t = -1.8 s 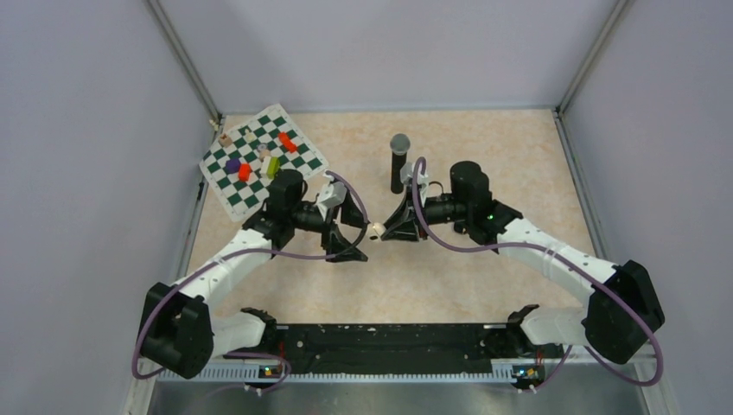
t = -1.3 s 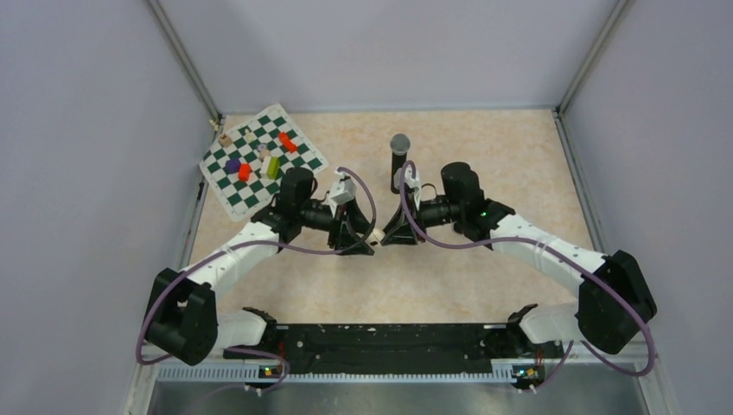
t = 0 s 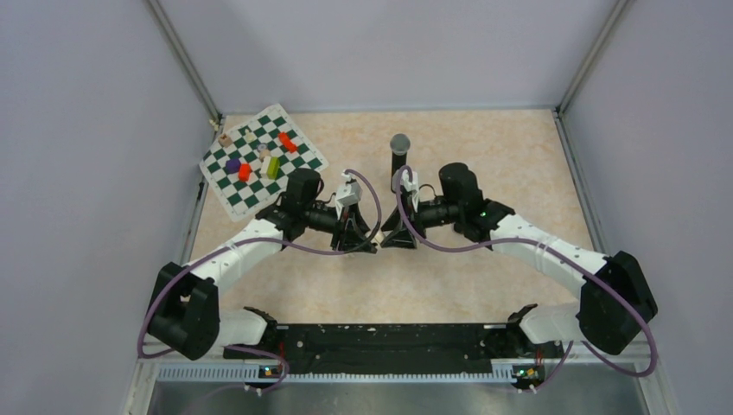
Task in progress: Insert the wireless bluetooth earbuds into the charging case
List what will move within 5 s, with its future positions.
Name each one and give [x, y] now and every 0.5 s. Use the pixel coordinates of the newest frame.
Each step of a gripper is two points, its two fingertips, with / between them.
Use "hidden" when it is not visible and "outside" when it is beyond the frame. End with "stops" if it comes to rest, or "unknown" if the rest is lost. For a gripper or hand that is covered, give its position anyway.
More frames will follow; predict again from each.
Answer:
beige earbud charging case: [377, 238] [378, 235] [361, 226] [324, 210] [311, 213] [308, 220] [307, 224] stops
robot's left gripper: [378, 244]/[377, 250] [379, 245]/[377, 251] [365, 229]/[364, 236] [325, 205]/[327, 213] [315, 219]/[318, 227] [312, 223]/[315, 232] stops
robot's right gripper: [381, 242]/[381, 229] [387, 229]/[390, 211] [388, 210]/[393, 177] [365, 208]/[373, 185] [349, 212]/[358, 195] [344, 247]/[350, 231] [347, 257]/[353, 243] [350, 264]/[354, 254] [350, 275]/[352, 265] [346, 263]/[347, 253] [348, 251]/[351, 238]

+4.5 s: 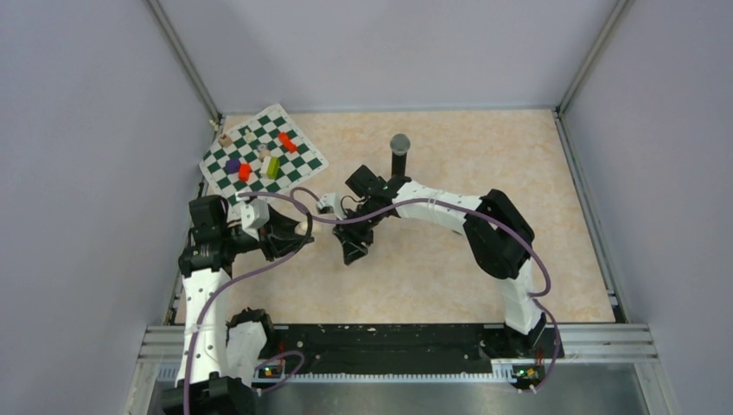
beige earbud charging case: [305, 227] [305, 227] [318, 230] [329, 234] [332, 233] [326, 226] [311, 218] [302, 216] stops
robot's left gripper: [312, 228]/[314, 236] [312, 227]/[313, 236] [323, 232]/[324, 239] [332, 239]/[332, 245] [331, 236]/[331, 243] [330, 239]/[330, 245] [308, 223]/[310, 230] [303, 222]/[305, 228] stops
robot's right gripper: [346, 263]/[347, 253] [348, 250]/[351, 237] [345, 214]/[351, 190] [330, 240]/[339, 216] [333, 233]/[344, 207] [344, 212]/[358, 185] [338, 227]/[349, 209] [345, 247]/[351, 237] [345, 257]/[351, 247] stops

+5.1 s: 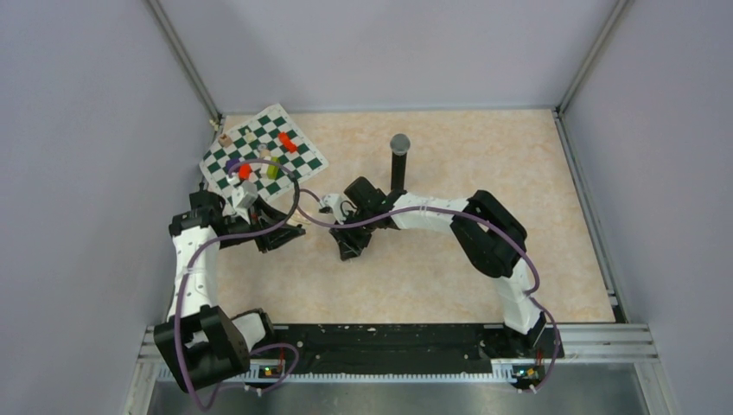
beige earbud charging case: [300, 218] [302, 226] [304, 233] [305, 234] [316, 234] [327, 210] [345, 197] [359, 192] [363, 199] stops
first white earbud: hidden hidden hidden [348, 246] hidden hidden hidden [390, 184] [375, 189] stops
robot's left gripper: [303, 222]/[304, 229] [304, 233]/[306, 239] [304, 237]/[306, 244] [305, 238]/[307, 245] [316, 240]/[317, 247] [330, 216]/[332, 223] [356, 189]/[359, 195] [362, 201]/[364, 206] [366, 208]/[367, 213] stops
robot's right gripper: [342, 259]/[346, 249] [342, 259]/[346, 250] [344, 256]/[345, 254] [343, 249]/[344, 247] [362, 191]/[363, 188] [391, 168]/[393, 164] [406, 167]/[409, 163] [391, 182]/[393, 178] [371, 192]/[373, 188] stops

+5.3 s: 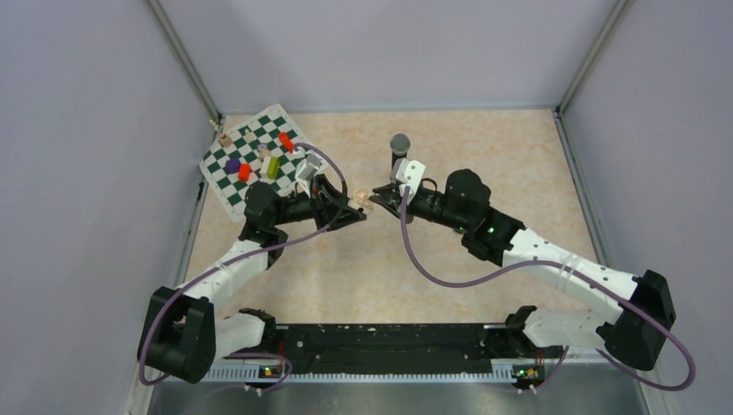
first white earbud: [370, 194] [368, 194] [368, 195] [367, 196] [364, 198] [363, 198] [362, 198] [360, 198] [358, 197] stops

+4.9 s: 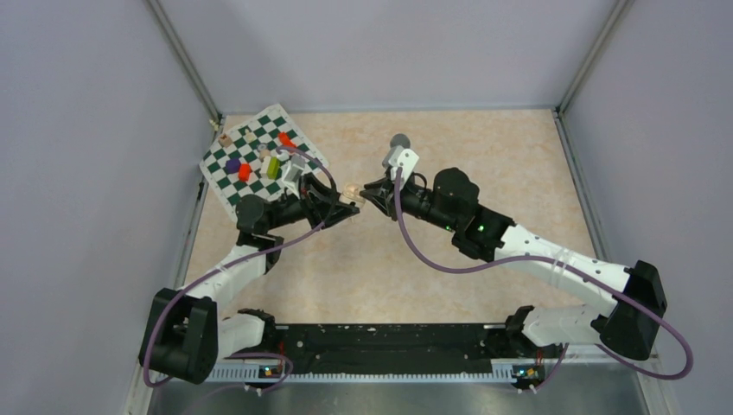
beige earbud charging case: [352, 194] [350, 195] [350, 194] [350, 194] [349, 196] [345, 204] [339, 212] [322, 196] [298, 180] [289, 184] [289, 185]
first white earbud: [355, 194] [354, 195] [354, 194] [354, 194] [353, 197] [348, 207] [342, 215] [326, 199] [301, 183] [292, 186] [292, 187]
robot's left gripper: [358, 201]/[359, 207] [357, 201]/[358, 207] [357, 201]/[358, 207] [356, 201]/[357, 207] [354, 200]/[354, 207] [350, 208]/[350, 217] [347, 215]/[347, 225] [329, 196]/[331, 205] [302, 181]/[306, 189] [294, 185]/[299, 192] [295, 186]/[300, 194]
robot's right gripper: [361, 190]/[363, 187] [360, 190]/[362, 187] [359, 193]/[362, 187] [357, 196]/[364, 183] [361, 203]/[374, 171] [376, 188]/[393, 156] [361, 198]/[373, 164] [364, 197]/[380, 160] [345, 200]/[360, 171] [341, 203]/[358, 179] [346, 214]/[361, 197]

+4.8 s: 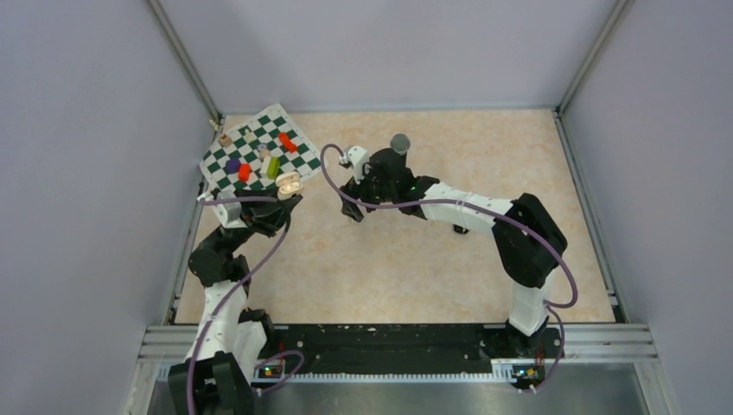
robot's right gripper: [343, 210]/[359, 191] [349, 221]/[363, 206] [338, 218]/[348, 208] [347, 224]/[350, 220] [356, 227]/[360, 221] [353, 224]/[358, 215] [354, 229]/[357, 222] stops

